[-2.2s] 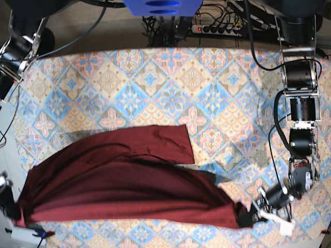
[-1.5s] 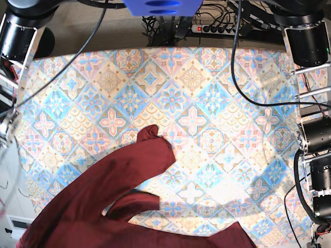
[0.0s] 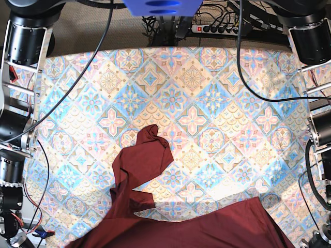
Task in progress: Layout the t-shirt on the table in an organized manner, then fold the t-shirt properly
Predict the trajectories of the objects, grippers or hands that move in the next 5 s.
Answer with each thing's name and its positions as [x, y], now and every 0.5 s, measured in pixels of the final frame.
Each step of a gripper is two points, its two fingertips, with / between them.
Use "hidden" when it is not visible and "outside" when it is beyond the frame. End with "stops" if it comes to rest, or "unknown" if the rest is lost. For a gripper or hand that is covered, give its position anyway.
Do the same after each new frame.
maroon t-shirt: [178, 220] [180, 191] [181, 162] [182, 137] [182, 122] [182, 113] [183, 110] [183, 110] [183, 110] [183, 110] [178, 114]
robot's left gripper: outside outside [297, 164]/[296, 164] [287, 107]/[286, 107] [286, 81]/[286, 81] [295, 70]/[294, 70] [298, 68]/[293, 67] [301, 83]/[292, 84] [293, 99]/[281, 101] stops
robot's right gripper: outside outside [66, 174]/[66, 174] [76, 113]/[75, 114] [82, 71]/[81, 71] [78, 51]/[77, 51] [71, 70]/[67, 72] [83, 91]/[76, 94] [95, 86]/[88, 89] [86, 98]/[86, 98] [70, 120]/[70, 120]

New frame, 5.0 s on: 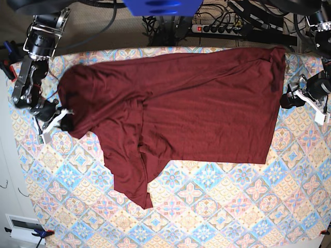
robot's left gripper: [292, 99]/[281, 101] [292, 98]/[281, 100] [282, 94]/[270, 95] [277, 87]/[264, 85] [275, 74]/[262, 72] [274, 58]/[261, 57] [273, 50]/[257, 51] [267, 53]/[251, 53] [261, 55]/[253, 53] [265, 60]/[265, 60] [269, 61]/[269, 61]
robot's right gripper: [70, 120]/[70, 120] [62, 117]/[55, 117] [46, 115]/[39, 114] [51, 90]/[43, 91] [83, 76]/[75, 81] [80, 65]/[73, 71] [80, 66]/[73, 72] [86, 63]/[79, 69] [86, 62]/[77, 70] [86, 60]/[75, 69] [76, 65]/[76, 66]

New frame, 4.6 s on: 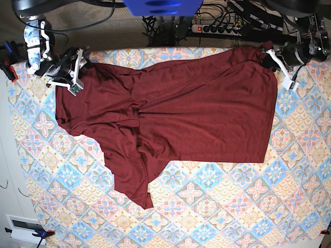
maroon t-shirt: [176, 116] [176, 115] [175, 111] [163, 115] [158, 117] [159, 117] [159, 117] [159, 117] [162, 126] [174, 139] [192, 157]
robot's left gripper: [265, 61]/[265, 60] [269, 61]/[269, 61] [291, 51]/[291, 51] [307, 95]/[307, 95] [302, 132]/[302, 131] [239, 86]/[230, 80] [225, 74]/[214, 69] [191, 73]/[183, 70] [194, 88]/[194, 88] [276, 133]/[275, 132] [310, 184]/[310, 184]
robot's right gripper: [83, 62]/[74, 69] [79, 61]/[78, 62] [69, 55]/[68, 56] [41, 110]/[40, 110] [48, 156]/[47, 156] [54, 157]/[54, 157] [55, 157]/[54, 158] [56, 157]/[55, 157] [55, 157]/[54, 157] [54, 162]/[54, 163] [82, 192]/[81, 192]

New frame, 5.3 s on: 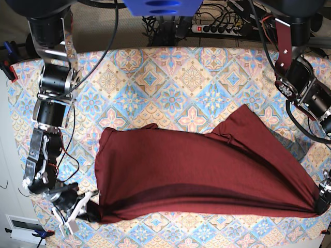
maroon t-shirt: [199, 171] [199, 169] [197, 169] [198, 169] [197, 169] [197, 169] [203, 167] [209, 165] [212, 162] [218, 158] [237, 145]
robot's left gripper: [316, 208]/[315, 208] [314, 219]/[313, 220] [307, 173]/[298, 181] [278, 111]/[267, 114] [249, 122]/[238, 126] [243, 130]/[242, 130] [306, 138]/[306, 138] [330, 132]/[329, 132] outside outside outside
robot's right gripper: [99, 214]/[99, 214] [131, 226]/[127, 227] [140, 205]/[130, 210] [131, 149]/[122, 155] [124, 148]/[115, 152] [124, 144]/[114, 148] [113, 142]/[101, 145] [121, 133]/[110, 138] [138, 129]/[127, 135] [133, 142]/[122, 147] [143, 144]/[132, 148]

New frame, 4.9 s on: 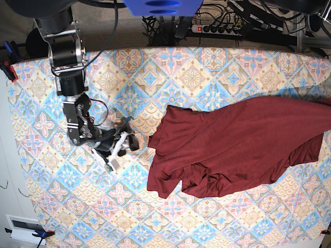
maroon t-shirt: [237, 146] [238, 144] [238, 143] [238, 143] [217, 144] [191, 147] [169, 156] [150, 171] [149, 171] [151, 165] [151, 169]
robot's left gripper: outside outside outside outside [324, 109]/[324, 110] [313, 112]/[313, 112] outside [308, 193]/[308, 193] [191, 151]/[183, 147] [170, 134]/[159, 128] [163, 132]/[152, 127]
robot's right gripper: [137, 142]/[126, 146] [157, 143]/[146, 147] [167, 136]/[157, 142] [174, 131]/[168, 135] [126, 144]/[125, 145] [71, 144]/[70, 144] [55, 186]/[54, 186] [71, 237]/[70, 237] [76, 216]/[74, 216] [78, 207]/[77, 208] [78, 218]/[77, 219]

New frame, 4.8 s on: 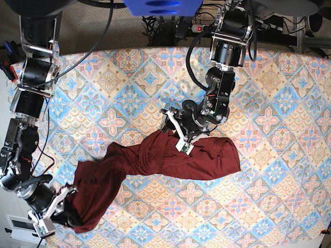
maroon t-shirt: [151, 169] [150, 168] [132, 173] [152, 196] [173, 218] [174, 214] [163, 192] [167, 185] [168, 182] stops
robot's left gripper: [171, 130]/[160, 125] [144, 121]/[140, 119] [196, 166]/[196, 166] [245, 214]/[244, 214] outside outside [274, 185]/[274, 185] [278, 179]/[277, 179] stops
robot's right gripper: [79, 218]/[77, 218] [78, 218]/[77, 219] [70, 217]/[69, 217] [60, 235]/[59, 235] outside outside [76, 201]/[75, 201] [79, 161]/[69, 163] [96, 138]/[86, 142] [102, 145]/[92, 148] [100, 151]/[89, 155]

